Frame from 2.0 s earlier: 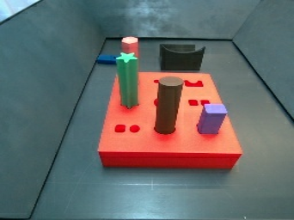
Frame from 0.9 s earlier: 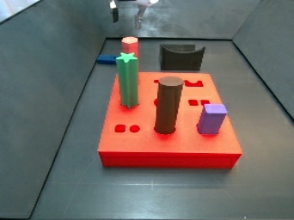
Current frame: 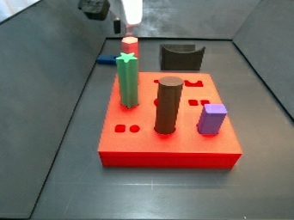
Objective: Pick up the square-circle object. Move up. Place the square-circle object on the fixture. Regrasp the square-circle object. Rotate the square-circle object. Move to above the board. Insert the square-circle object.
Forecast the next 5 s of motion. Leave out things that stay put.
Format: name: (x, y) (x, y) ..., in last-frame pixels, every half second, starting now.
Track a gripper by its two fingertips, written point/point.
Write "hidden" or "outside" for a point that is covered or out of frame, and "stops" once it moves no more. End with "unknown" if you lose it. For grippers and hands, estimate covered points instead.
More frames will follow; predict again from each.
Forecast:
blue square-circle peg: (113, 60) (113, 60) (113, 60) (113, 60) (113, 60) (113, 60) (113, 59) (113, 53) (113, 46) (114, 39) (113, 25)
gripper: (129, 45)/(119, 35) (124, 55)/(123, 43) (120, 58)/(125, 46) (120, 63)/(126, 51) (118, 65)/(125, 52) (117, 68)/(125, 56) (118, 64)/(121, 59) (119, 62)/(122, 56) (121, 57)/(124, 52) (120, 44)/(123, 40) (119, 29)/(123, 25)

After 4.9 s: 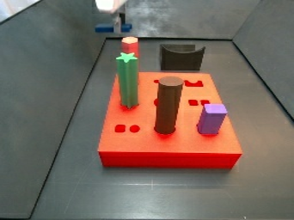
blue square-circle peg: (113, 28) (111, 11) (112, 4) (126, 9) (141, 13) (156, 7) (170, 2) (178, 3) (182, 9) (182, 24) (182, 44)
gripper: (120, 32)/(123, 28) (118, 15)/(121, 11) (120, 6)/(122, 3) (137, 12)/(133, 8) (155, 15)/(146, 11) (172, 8)/(159, 7) (180, 2)/(166, 3) (185, 2)/(171, 3) (190, 7)/(176, 6) (187, 31)/(175, 31) (186, 50)/(175, 50)

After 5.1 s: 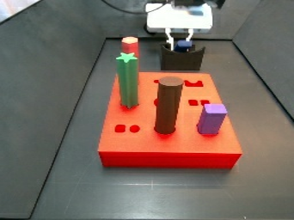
gripper: (186, 53)/(175, 53) (194, 53)/(169, 53) (198, 34)/(171, 34) (203, 18)/(174, 15) (210, 2)/outside (210, 3)/outside (208, 1)/outside outside outside outside (197, 23)/(168, 23)

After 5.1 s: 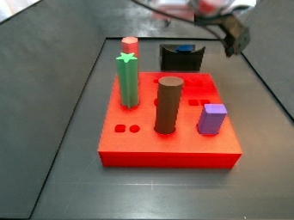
blue square-circle peg: (183, 52) hidden hidden hidden (166, 28) (148, 7) (132, 0) hidden (132, 0) (130, 0) (128, 0)
gripper: (197, 26)/(168, 27) (194, 45)/(167, 46) (195, 49)/(168, 49) (184, 51)/(173, 51) (172, 31)/(160, 31) (154, 6)/(140, 7) outside outside outside outside outside

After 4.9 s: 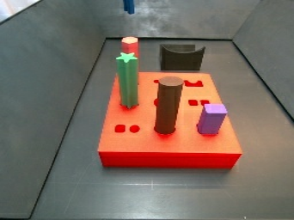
blue square-circle peg: (128, 0) (128, 0) (127, 0) (127, 0) (127, 0) (128, 0) (128, 0) (128, 10) (127, 20) (129, 38) (129, 47)
gripper: outside outside outside outside outside outside outside (121, 1)/(135, 1) (122, 22)/(136, 22) (124, 38)/(136, 39) (124, 49)/(137, 49)

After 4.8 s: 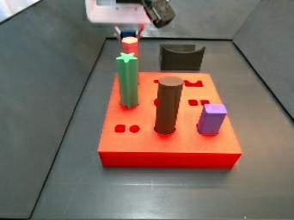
gripper: (124, 46)/(136, 46) (117, 49)/(144, 49) (117, 49)/(144, 49) (117, 49)/(144, 49) (117, 47)/(145, 47) (115, 26)/(145, 26) (114, 25)/(143, 22) (116, 27)/(141, 21) (119, 29)/(138, 20) (124, 30)/(133, 19) (129, 30)/(128, 19)

